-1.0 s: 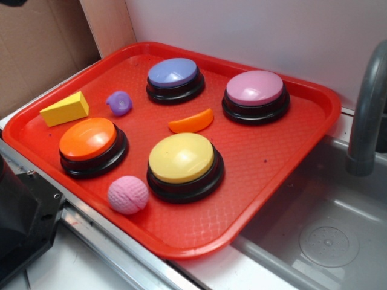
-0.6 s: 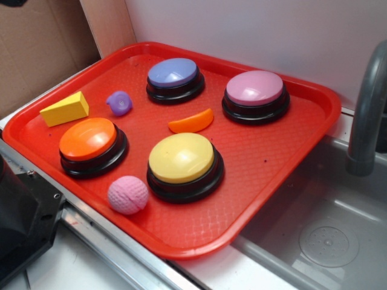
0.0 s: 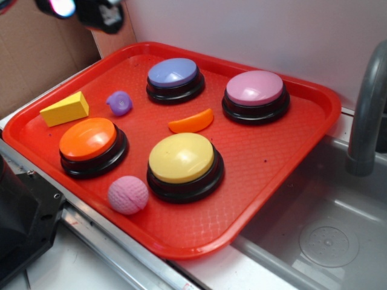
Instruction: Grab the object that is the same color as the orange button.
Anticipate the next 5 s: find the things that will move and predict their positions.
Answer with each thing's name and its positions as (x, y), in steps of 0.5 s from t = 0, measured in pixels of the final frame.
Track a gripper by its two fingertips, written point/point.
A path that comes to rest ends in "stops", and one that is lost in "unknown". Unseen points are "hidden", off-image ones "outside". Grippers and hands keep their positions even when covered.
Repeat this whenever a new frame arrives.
orange toy fruit slice: (192, 122) (192, 122) (192, 122) (192, 122) (191, 123) (191, 126) (191, 127) (191, 128) (171, 121) (138, 82) (106, 59)
robot's right gripper: (65, 22)/(103, 31) (135, 59)/(172, 68) (163, 87)/(198, 98) (177, 102)/(211, 114) (186, 119)/(220, 131) (190, 126)/(224, 137) (195, 130)/(220, 137) (197, 131)/(217, 136) (181, 118)/(200, 121) (145, 82)/(166, 82) (99, 53)/(121, 50)

